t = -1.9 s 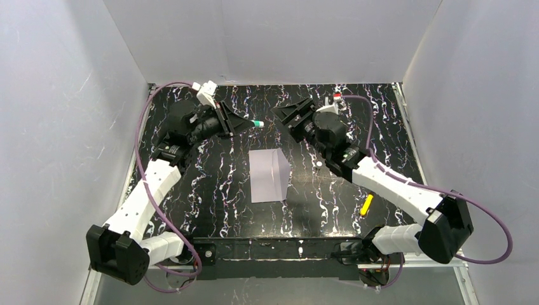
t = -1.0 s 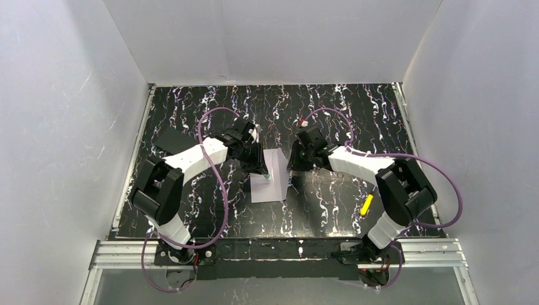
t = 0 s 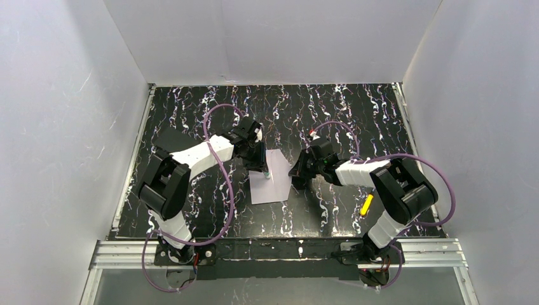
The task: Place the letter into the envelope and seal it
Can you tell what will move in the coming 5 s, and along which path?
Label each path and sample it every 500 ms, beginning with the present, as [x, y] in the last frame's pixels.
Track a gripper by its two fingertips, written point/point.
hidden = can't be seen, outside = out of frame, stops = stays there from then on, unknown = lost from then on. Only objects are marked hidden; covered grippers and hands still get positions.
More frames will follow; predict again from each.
robot's right gripper: [290, 173]/[290, 173] [286, 167]/[293, 168] [274, 180]/[277, 180] [272, 189]/[274, 189] [268, 187]/[270, 187] [268, 194]/[270, 194] stops

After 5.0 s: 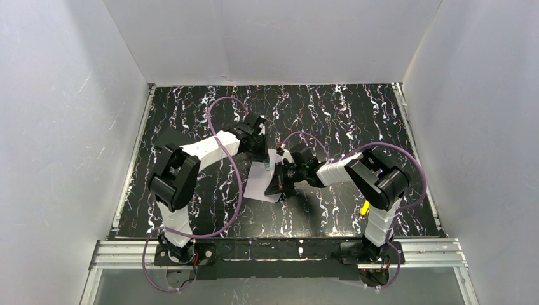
robot's left gripper: [265, 161]/[268, 160] [264, 164]/[268, 164] [263, 174]/[266, 174] [262, 172]/[266, 172] [265, 162]/[269, 161] [264, 163]/[268, 163] [265, 166]/[268, 166] [264, 174]/[268, 174] [263, 174]/[267, 174] [265, 163]/[269, 163] [264, 164]/[268, 164]

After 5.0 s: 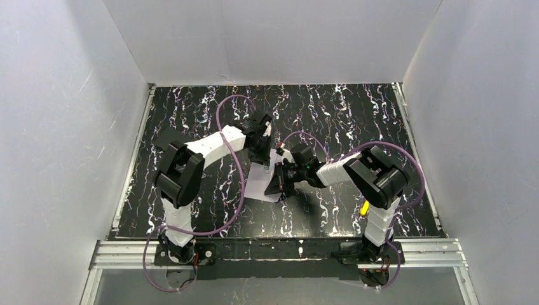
green and white glue stick: [266, 166] [265, 174] [261, 177] [256, 158] [251, 155] [244, 164] [240, 174] [237, 180] [241, 169] stops
robot's left gripper: [264, 164]/[268, 164] [262, 172]/[266, 172] [260, 176]/[264, 176] [251, 152]/[255, 151] [250, 152]/[253, 150] [240, 162]/[242, 160] [237, 175]/[239, 172] [232, 184]/[236, 178] [230, 185]/[235, 178] [246, 157]/[249, 154] [254, 157]/[255, 157]
robot's right gripper: [267, 194]/[267, 194] [267, 194]/[267, 194] [267, 192]/[267, 192] [284, 175]/[286, 175] [303, 172]/[306, 173] [298, 176]/[301, 177] [296, 173]/[298, 174] [296, 174]/[298, 175] [295, 175]/[298, 176] [292, 173]/[295, 174] [285, 169]/[288, 170]

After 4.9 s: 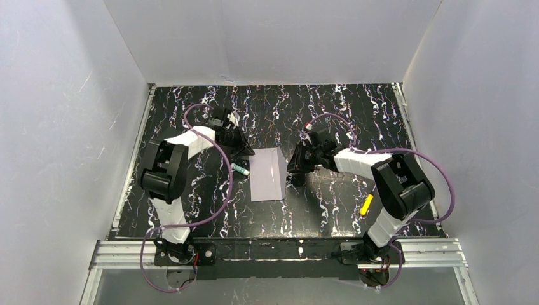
robot's left gripper: [254, 154]/[255, 153] [255, 159]/[256, 159] [255, 160]/[256, 159] [256, 160]/[256, 159] [256, 158]/[257, 158] [255, 157]/[259, 155] [271, 185]/[273, 184] [271, 189]/[271, 189] stops
robot's right gripper: [286, 169]/[288, 170] [279, 168]/[282, 169] [272, 173]/[274, 173] [267, 173]/[268, 173] [267, 173]/[268, 174] [267, 173]/[269, 174] [268, 173]/[269, 174] [269, 173]/[270, 173] [270, 174]/[270, 174] [268, 182]/[268, 182] [267, 171]/[267, 171]

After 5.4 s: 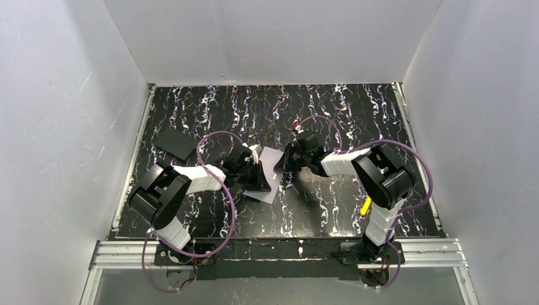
robot's left gripper: [269, 189]/[270, 189] [269, 190]/[269, 189] [269, 189]/[269, 189] [269, 189]/[269, 189] [269, 189]/[269, 189] [269, 189]/[269, 189] [267, 190]/[268, 189] [256, 168]/[272, 165] [223, 154]/[246, 147] [226, 161]/[242, 154] [234, 167]/[244, 160]
robot's right gripper: [275, 167]/[275, 167] [269, 180]/[269, 180] [272, 170]/[272, 170] [277, 168]/[277, 168] [269, 179]/[269, 179] [267, 174]/[267, 174] [274, 163]/[274, 163] [284, 151]/[284, 151] [291, 155]/[293, 155] stops

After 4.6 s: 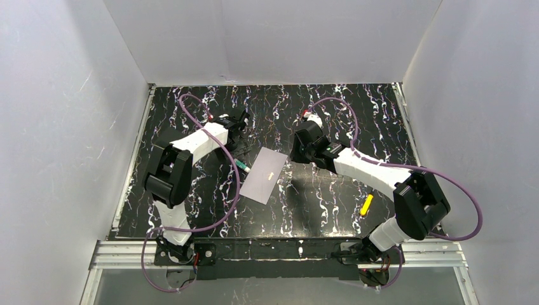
green and white glue stick: [242, 166] [243, 166] [246, 162] [260, 143] [265, 136] [265, 136] stops
robot's left gripper: [227, 162]/[242, 154] [234, 168]/[244, 162] [241, 164]/[244, 162] [264, 137]/[266, 138] stops
robot's right gripper: [291, 155]/[294, 156] [292, 156]/[294, 157] [292, 159]/[294, 159] [285, 129]/[295, 136] [270, 114]/[281, 120] [266, 124]/[271, 126] [263, 123]/[269, 125] stops

